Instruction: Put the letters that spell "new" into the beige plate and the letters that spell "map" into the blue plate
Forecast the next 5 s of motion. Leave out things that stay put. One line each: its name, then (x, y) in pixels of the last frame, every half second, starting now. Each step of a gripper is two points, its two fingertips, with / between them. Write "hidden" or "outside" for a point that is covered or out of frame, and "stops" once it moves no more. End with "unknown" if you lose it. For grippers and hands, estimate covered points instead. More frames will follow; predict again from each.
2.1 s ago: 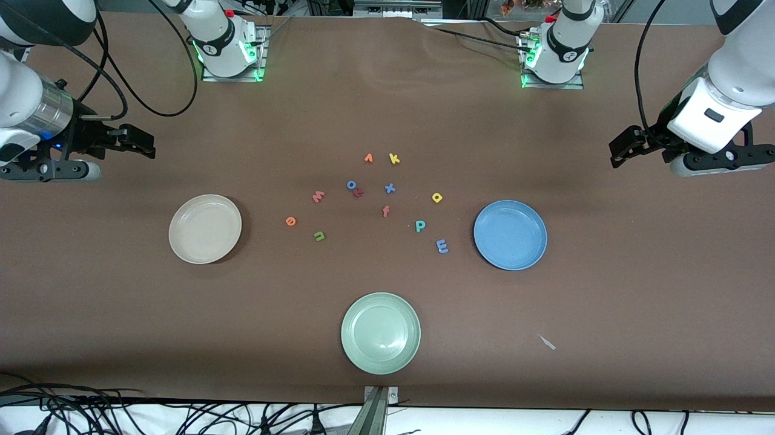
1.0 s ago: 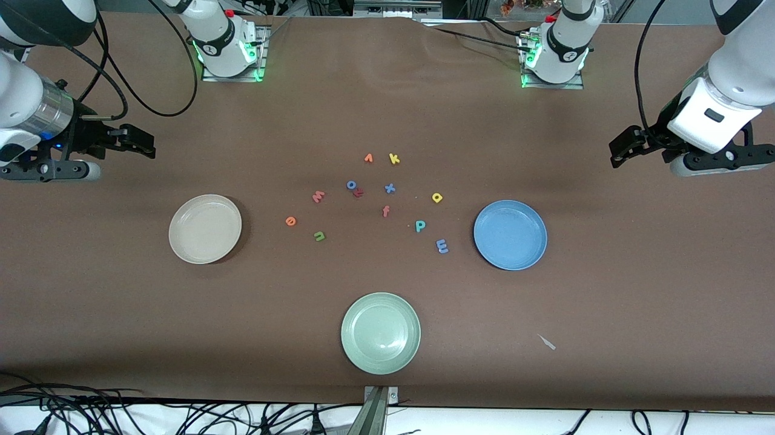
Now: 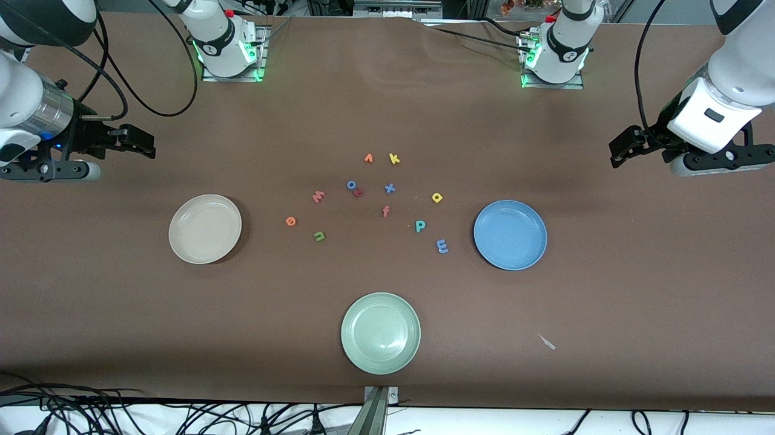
robot's left gripper: (612, 165)/(660, 159) (612, 165)/(660, 159) (612, 165)/(659, 159) (611, 164)/(659, 159) (608, 164)/(655, 159) (577, 167)/(624, 165) (542, 191)/(584, 192) (509, 210)/(548, 213) (509, 211)/(547, 214) (506, 213)/(544, 217) (493, 219)/(530, 223)
robot's right gripper: (107, 155)/(152, 154) (109, 157)/(154, 156) (163, 176)/(205, 170) (237, 216)/(273, 213) (264, 217)/(295, 216) (277, 213)/(307, 214) (275, 220)/(302, 221) (281, 224)/(297, 224) (284, 224)/(294, 224) (275, 223)/(286, 224) (224, 229)/(235, 228)

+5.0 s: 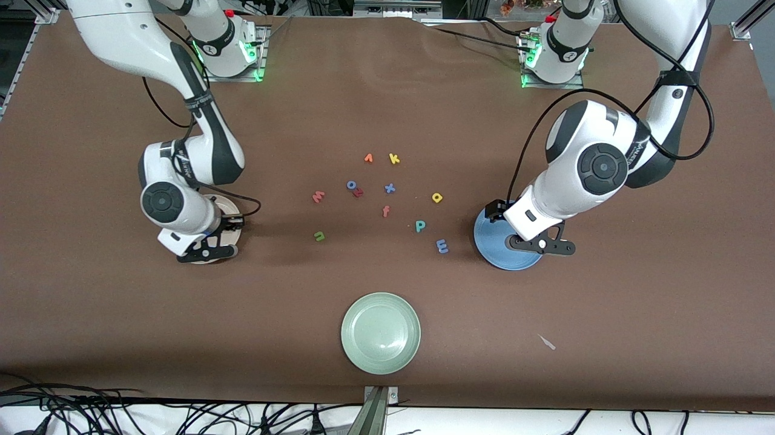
green letter n: (320, 236) (320, 236) hidden hidden hidden hidden hidden hidden hidden hidden (229, 234)
blue letter m: (442, 247) (442, 247) hidden hidden hidden hidden hidden hidden hidden hidden (501, 242)
robot's left gripper: (493, 219)/(530, 223) (489, 218)/(526, 223) (457, 222)/(491, 229) (442, 243)/(474, 237) (431, 252)/(455, 244) (434, 250)/(449, 245) (438, 251)/(447, 249) (483, 248)/(492, 247) (497, 243)/(506, 243) (487, 242)/(517, 243) (460, 236)/(492, 234)
robot's right gripper: (222, 230)/(233, 228) (211, 233)/(239, 230) (261, 229)/(293, 233) (293, 232)/(324, 239) (297, 234)/(327, 240) (305, 233)/(330, 238) (311, 235)/(325, 238) (311, 235)/(324, 238) (304, 235)/(316, 237) (247, 233)/(260, 232) (217, 230)/(231, 228)

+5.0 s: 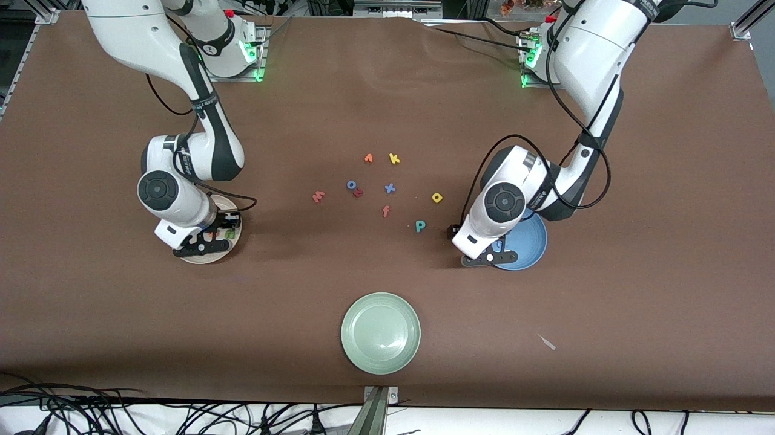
red letter w: (318, 196) (318, 196) hidden (318, 196) (318, 196) (318, 196) hidden hidden (223, 228) hidden (223, 228)
robot's left gripper: (459, 236)/(491, 233) (445, 234)/(477, 230) (441, 236)/(473, 232) (442, 236)/(473, 232) (442, 236)/(473, 232) (441, 238)/(473, 233) (439, 237)/(471, 233) (413, 222)/(444, 218) (407, 229)/(429, 226) (412, 228)/(421, 228) (447, 229)/(456, 229)
robot's right gripper: (216, 230)/(232, 228) (243, 213)/(275, 216) (292, 193)/(319, 205) (304, 186)/(329, 198) (310, 191)/(326, 199) (316, 195)/(323, 198) (303, 198)/(311, 201) (230, 215)/(240, 217) (209, 224)/(227, 226) (212, 203)/(249, 204) (201, 182)/(242, 182)

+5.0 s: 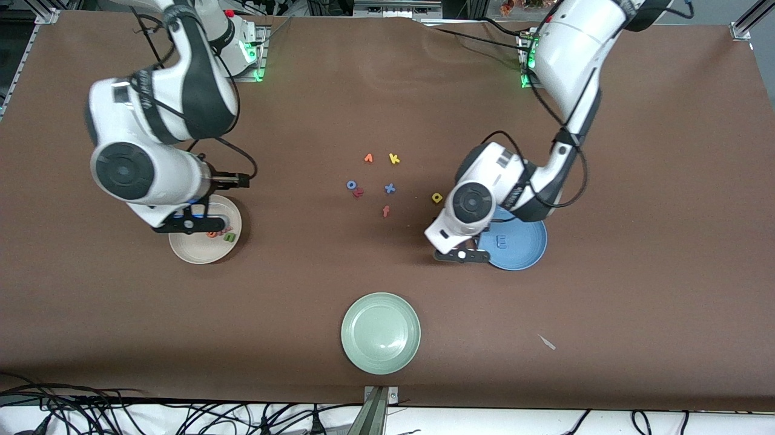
robot's left gripper: (451, 229)/(461, 229) (499, 236)/(508, 237) (491, 234)/(517, 238) (442, 208)/(475, 209) (424, 199)/(455, 199) (422, 193)/(451, 195) (423, 192)/(447, 196) (431, 194)/(441, 196) (459, 199)/(469, 201) (507, 210)/(517, 213) (500, 213)/(528, 222)
robot's right gripper: (198, 182)/(239, 182) (141, 170)/(187, 171) (96, 149)/(145, 147) (83, 159)/(132, 157) (76, 163)/(125, 162) (82, 167)/(130, 165) stops

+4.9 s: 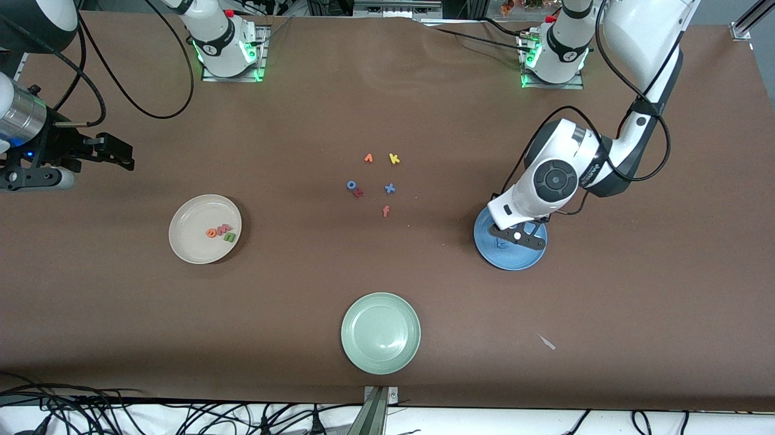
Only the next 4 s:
robot's left gripper: (501, 211)/(523, 217) (522, 211)/(562, 221) (574, 196)/(622, 200) (609, 161)/(660, 161) (626, 154)/(675, 152) (620, 153)/(669, 152) stops

